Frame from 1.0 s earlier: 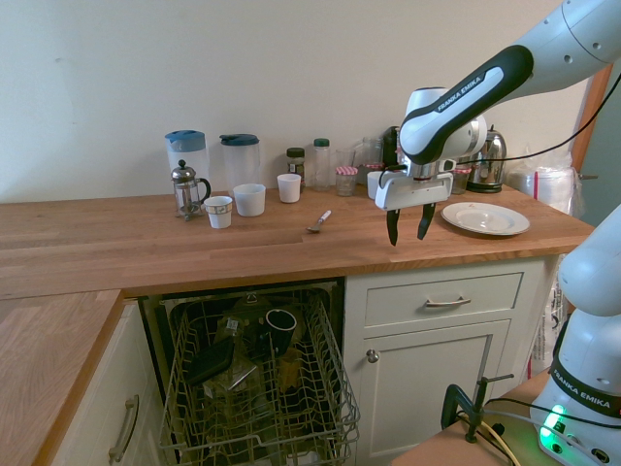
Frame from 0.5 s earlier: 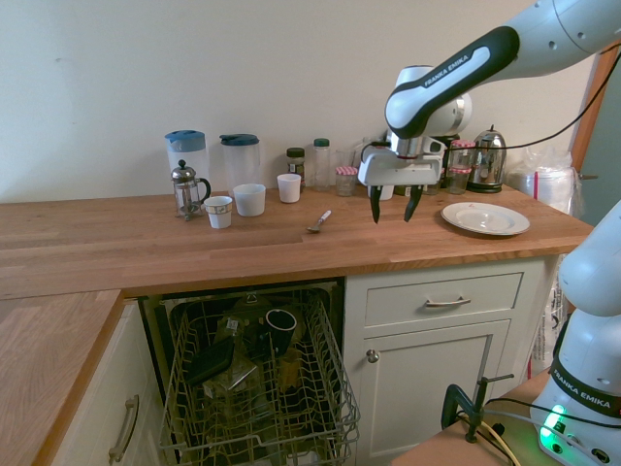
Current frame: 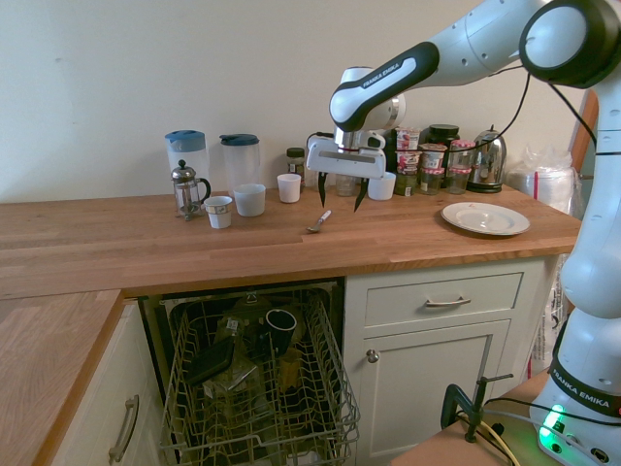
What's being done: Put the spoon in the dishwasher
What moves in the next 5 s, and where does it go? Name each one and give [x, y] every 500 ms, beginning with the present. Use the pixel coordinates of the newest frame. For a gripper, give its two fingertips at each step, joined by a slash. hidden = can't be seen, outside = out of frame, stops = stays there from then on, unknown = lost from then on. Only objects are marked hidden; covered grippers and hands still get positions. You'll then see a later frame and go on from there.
metal spoon with white handle: [320, 222] [320, 222] [320, 222] [320, 222] [320, 222] [319, 222] [321, 218] [313, 210] [310, 246] [303, 307] [300, 343]
robot gripper: [323, 207]/[354, 212] [312, 209]/[340, 214] [309, 218]/[335, 222] [308, 221]/[332, 224] [310, 223]/[326, 224] [317, 224]/[321, 224] [320, 220]/[324, 220] [311, 206]/[316, 206] [307, 240]/[312, 240] [299, 295]/[304, 295] [294, 333]/[301, 332]

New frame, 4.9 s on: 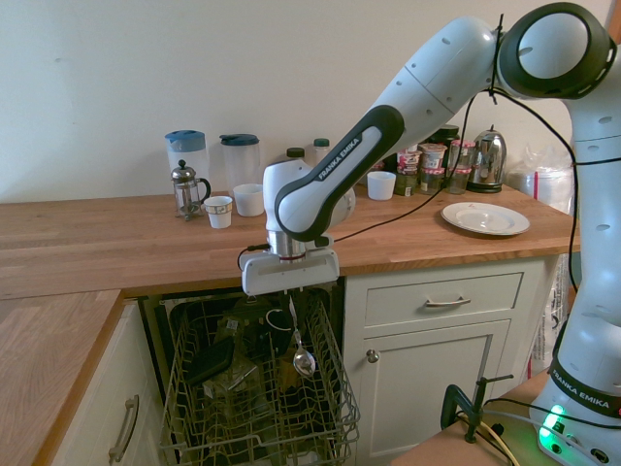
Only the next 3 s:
metal spoon with white handle: [299, 340] [305, 366] [304, 381] [302, 394] [298, 400] [293, 407] [290, 411]
robot gripper: [293, 329]/[300, 328] [300, 356]/[306, 355] [299, 371]/[305, 369] [297, 384]/[303, 382] [291, 375]/[297, 374] [285, 366]/[290, 365] [281, 361]/[286, 360]

